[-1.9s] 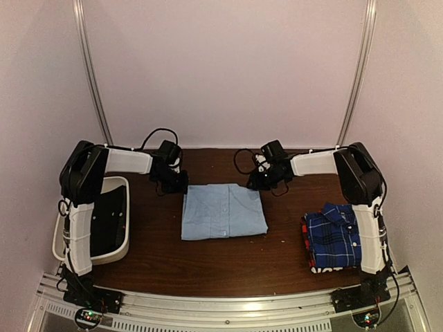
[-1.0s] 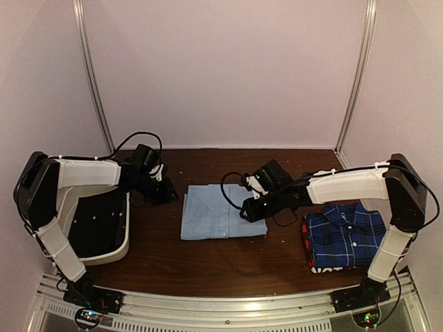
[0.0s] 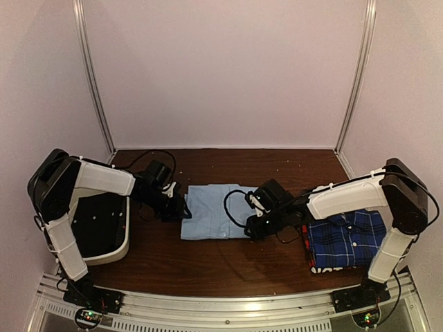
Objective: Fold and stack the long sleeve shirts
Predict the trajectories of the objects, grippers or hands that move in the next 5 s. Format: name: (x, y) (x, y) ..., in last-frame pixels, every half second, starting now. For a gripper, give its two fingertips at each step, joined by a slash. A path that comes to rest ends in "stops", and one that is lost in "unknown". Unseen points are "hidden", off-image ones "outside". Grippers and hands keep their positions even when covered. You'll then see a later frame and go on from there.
light blue shirt: (224, 212) (224, 212) (223, 212) (220, 213) (204, 211) (184, 204) (162, 191) (162, 191) (166, 193) (211, 220) (223, 226)
robot's left gripper: (181, 220)/(191, 217) (182, 214)/(191, 211) (187, 212)/(187, 212) (183, 210)/(183, 210) (170, 202)/(170, 202) (160, 180)/(160, 180) (163, 164)/(163, 164) (169, 166)/(169, 166) (173, 168)/(174, 168) (242, 204)/(249, 204) (215, 192)/(229, 191)
robot's right gripper: (245, 233)/(253, 231) (246, 224)/(254, 222) (246, 224)/(255, 222) (241, 215)/(249, 213) (225, 209)/(232, 208) (206, 218)/(212, 216) (175, 211)/(180, 212) (165, 207)/(171, 208) (181, 195)/(186, 196) (259, 169)/(269, 173) (264, 198)/(279, 201)

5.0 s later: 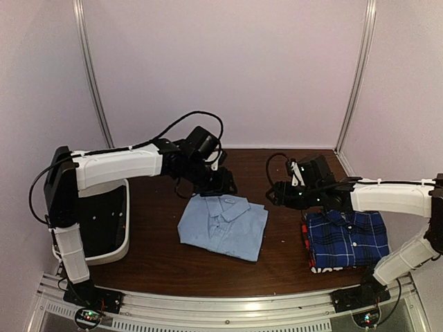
light blue shirt: (223, 226) (222, 226) (222, 225) (221, 224) (220, 224) (221, 224) (221, 224) (221, 224) (205, 211) (186, 193) (183, 191)
robot's left gripper: (221, 193)/(235, 192) (174, 205)/(187, 204) (179, 212)/(191, 211) (191, 212)/(191, 212) (189, 200)/(190, 200) (173, 209)/(182, 207) (176, 218)/(186, 216) (188, 221)/(188, 221) (175, 199)/(175, 199) (156, 183)/(156, 183) (147, 178)/(162, 176)
robot's right gripper: (266, 196)/(280, 199) (257, 219)/(273, 220) (253, 219)/(266, 221) (252, 217)/(257, 217) (254, 207)/(254, 207) (258, 200)/(269, 199) (261, 201)/(273, 200) (265, 197)/(277, 196) (268, 192)/(281, 191) (275, 197)/(288, 196) (284, 205)/(298, 204)

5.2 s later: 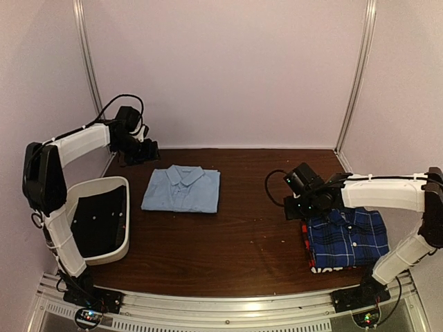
stack of folded blue and red plaid shirts: (345, 237) (345, 237) (344, 236) (329, 228) (292, 211) (285, 206) stops
robot's left gripper: (144, 163)/(161, 159) (156, 177)/(172, 174) (160, 183)/(175, 180) (160, 182)/(175, 179) (160, 182)/(175, 179) (158, 183)/(173, 180) (146, 174)/(161, 170) (143, 180)/(158, 177) (145, 188)/(160, 185) (158, 188)/(158, 187) (162, 176)/(162, 176)
robot's right gripper: (285, 210)/(299, 209) (294, 217)/(304, 214) (302, 220)/(304, 219) (282, 209)/(282, 209) (248, 188)/(248, 188) (239, 188)/(244, 187) (215, 175)/(230, 176) (209, 181)/(223, 183) (208, 188)/(221, 190) (209, 188)/(213, 189) (213, 182)/(214, 182)

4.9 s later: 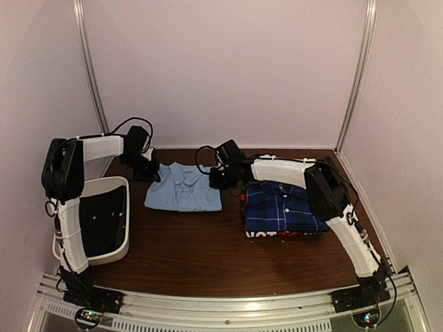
light blue shirt: (183, 188) (205, 172) (260, 185) (287, 195) (289, 202) stops
robot's left gripper: (160, 181)/(160, 181) (178, 163)/(178, 162) (231, 175)/(231, 175) (255, 185)/(255, 185) (251, 201)/(258, 198) (229, 186)/(248, 182) (215, 172)/(236, 168) (181, 177)/(202, 172) (167, 179)/(188, 173) (169, 182)/(190, 176) (170, 183)/(191, 177)
robot's right gripper: (211, 184)/(212, 184) (230, 153)/(230, 153) (288, 173)/(289, 173) (317, 182)/(318, 182) (313, 191)/(330, 192) (301, 189)/(328, 189) (273, 212)/(301, 208) (226, 194)/(254, 189) (223, 226)/(251, 219) (256, 250)/(283, 244) (274, 240)/(298, 237)

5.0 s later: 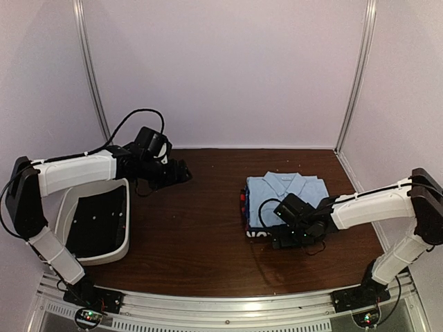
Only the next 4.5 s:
light blue shirt: (289, 201) (280, 181) (272, 160) (269, 153) stops
stack of folded blue and red plaid shirts: (284, 206) (276, 188) (269, 168) (265, 161) stops
robot's left gripper: (170, 183)/(191, 176) (171, 183)/(191, 177) (171, 183)/(192, 177) (172, 181)/(193, 175) (174, 178)/(194, 172) (171, 171)/(191, 167) (165, 161)/(185, 159) (162, 157)/(183, 155) stops
robot's right gripper: (273, 240)/(298, 238) (267, 216)/(290, 214) (259, 190)/(279, 190) (255, 180)/(276, 180) (258, 179)/(281, 179) (270, 169)/(295, 171) (294, 153)/(318, 158) (303, 147)/(326, 153) (298, 148)/(321, 154) (299, 147)/(322, 153)

